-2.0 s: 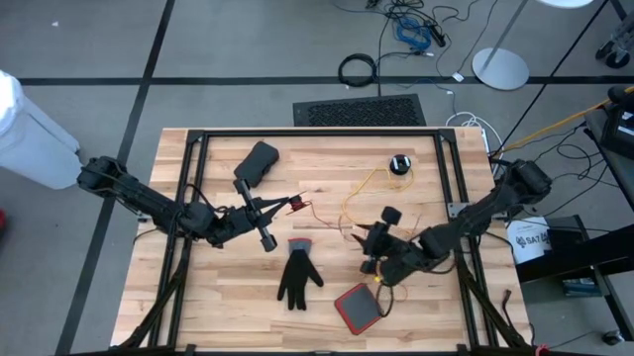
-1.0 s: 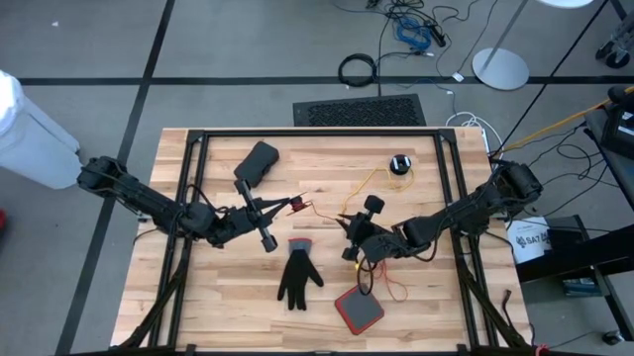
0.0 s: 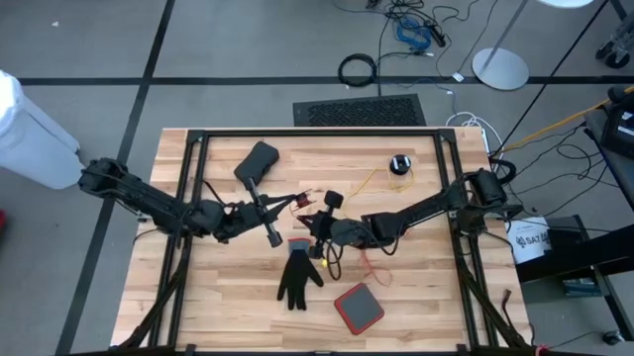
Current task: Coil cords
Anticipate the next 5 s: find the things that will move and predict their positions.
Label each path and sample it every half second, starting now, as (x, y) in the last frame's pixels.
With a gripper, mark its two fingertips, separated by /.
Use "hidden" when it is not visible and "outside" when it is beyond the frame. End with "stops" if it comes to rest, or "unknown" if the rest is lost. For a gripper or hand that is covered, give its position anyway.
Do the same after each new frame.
red wire spool: (302, 200) (302, 200) (301, 201) (303, 206) (304, 211) (305, 214) (311, 199) (314, 194) (312, 194) stops
robot's left gripper: (296, 196)/(296, 196) (297, 194)/(297, 194) (297, 196)/(297, 196) (297, 197)/(297, 197) (298, 207)/(298, 207) (297, 210)/(297, 210) (305, 193)/(305, 193) (308, 189)/(308, 189) (307, 188)/(307, 188) (306, 191)/(306, 191) (303, 193)/(303, 193)
robot's right gripper: (299, 217)/(299, 217) (300, 225)/(300, 225) (316, 217)/(316, 217) (315, 217)/(315, 217) (328, 201)/(328, 201) (327, 200)/(327, 200) (307, 204)/(307, 204) (305, 205)/(306, 205) (304, 209)/(305, 207) (304, 213)/(305, 211) (325, 218)/(325, 216)

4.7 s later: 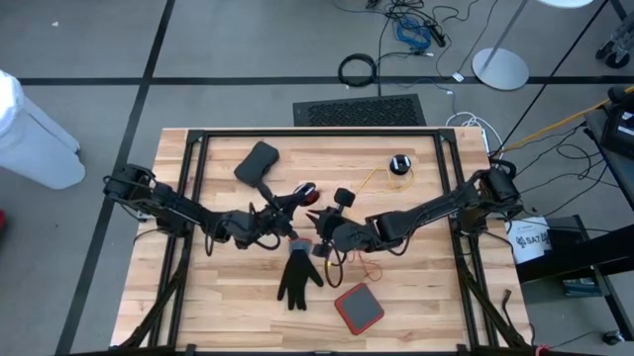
thin red cord: (359, 241) (360, 241) (361, 241) (361, 241) (362, 240) (361, 241) (361, 242) (363, 245) (371, 248) (382, 253) (384, 258)
robot's left gripper: (304, 193)/(304, 193) (303, 194)/(303, 194) (303, 196)/(303, 196) (303, 196)/(303, 196) (304, 197)/(304, 197) (305, 198)/(305, 198) (300, 188)/(300, 188) (297, 182)/(297, 182) (299, 183)/(299, 183) (302, 186)/(302, 186) (303, 187)/(303, 187)
robot's right gripper: (308, 213)/(308, 211) (332, 221)/(333, 219) (325, 217)/(326, 215) (323, 216)/(325, 212) (324, 212)/(326, 207) (326, 214)/(326, 214) (333, 222)/(333, 222) (358, 232)/(358, 232) (380, 278)/(380, 278) (404, 283)/(404, 282) (393, 295)/(394, 291)

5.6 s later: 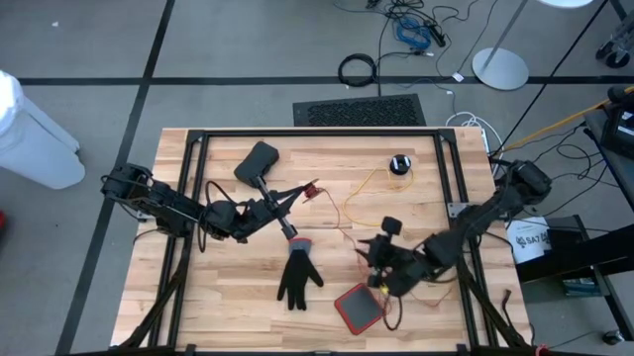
robot's right gripper: (356, 248)/(358, 242) (343, 234)/(345, 228) (341, 233)/(342, 231) (341, 235)/(342, 232) (347, 238)/(347, 238) (349, 242)/(349, 242) (350, 246)/(352, 240) (352, 251)/(355, 243) (340, 232)/(344, 225) (338, 222)/(342, 214) (336, 234)/(339, 226)

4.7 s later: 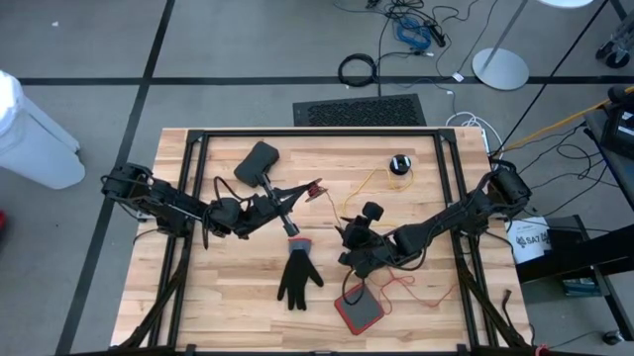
red wire spool: (315, 190) (316, 187) (318, 186) (320, 182) (322, 176) (320, 166) (306, 156) (303, 162) (306, 176) (310, 191) (313, 207)
thin red cord: (379, 266) (378, 265) (377, 265) (377, 264) (376, 262) (373, 257) (364, 249) (361, 247) (362, 251) (364, 256) (366, 261)
robot's left gripper: (307, 186)/(307, 186) (310, 181)/(310, 181) (312, 181)/(312, 181) (313, 181)/(313, 181) (316, 174)/(316, 174) (313, 163)/(313, 163) (297, 149)/(297, 149) (297, 157)/(297, 157) (300, 169)/(300, 169) (308, 190)/(308, 190) (309, 201)/(309, 201)
robot's right gripper: (337, 225)/(341, 217) (335, 239)/(338, 231) (335, 239)/(338, 231) (335, 239)/(338, 231) (335, 239)/(338, 231) (335, 239)/(338, 231) (335, 239)/(338, 231) (335, 239)/(338, 231) (335, 239)/(338, 231) (335, 239)/(338, 231) (325, 240)/(327, 231)

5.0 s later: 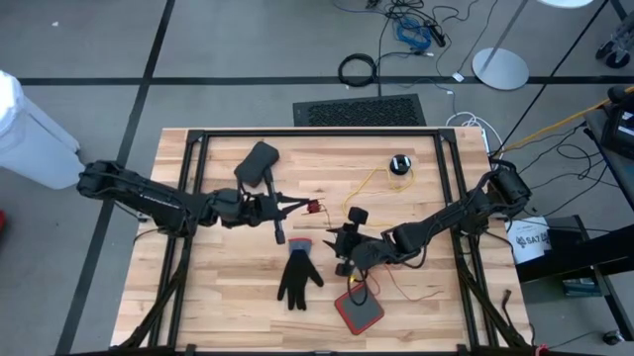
red wire spool: (313, 207) (312, 208) (311, 209) (312, 210) (312, 211) (314, 211) (316, 211) (320, 210) (333, 204) stops
robot's left gripper: (309, 201)/(309, 201) (307, 202)/(307, 202) (308, 204)/(308, 204) (308, 204)/(308, 204) (308, 204)/(308, 204) (308, 205)/(308, 205) (308, 205)/(308, 205) (317, 205)/(317, 205) (327, 200)/(327, 200) (325, 199)/(325, 199) (323, 204)/(323, 204)
robot's right gripper: (325, 240)/(327, 231) (326, 248)/(327, 239) (327, 232)/(329, 224) (327, 223)/(328, 223) (328, 229)/(329, 226) (331, 227)/(332, 225) (331, 228)/(332, 227) (329, 216)/(329, 216) (322, 214)/(322, 214) (319, 214)/(319, 214) (327, 214)/(327, 214)

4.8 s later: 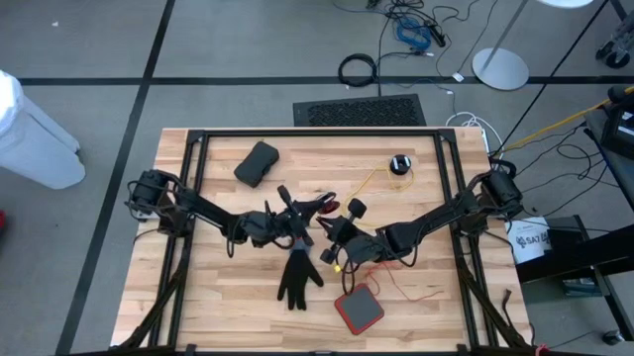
robot's left gripper: (323, 201)/(323, 201) (323, 210)/(323, 210) (326, 215)/(326, 215) (326, 213)/(326, 213) (326, 211)/(326, 211) (323, 204)/(323, 204) (322, 204)/(322, 204) (322, 204)/(322, 204) (322, 204)/(322, 204) (323, 199)/(323, 199) (326, 199)/(326, 199)
robot's right gripper: (318, 218)/(318, 218) (344, 207)/(344, 207) (346, 205)/(346, 205) (342, 209)/(342, 209) (343, 211)/(344, 209) (346, 219)/(347, 217) (351, 227)/(352, 225) (352, 231)/(353, 229) (351, 232)/(352, 231) (325, 222)/(325, 222) (319, 218)/(319, 218)

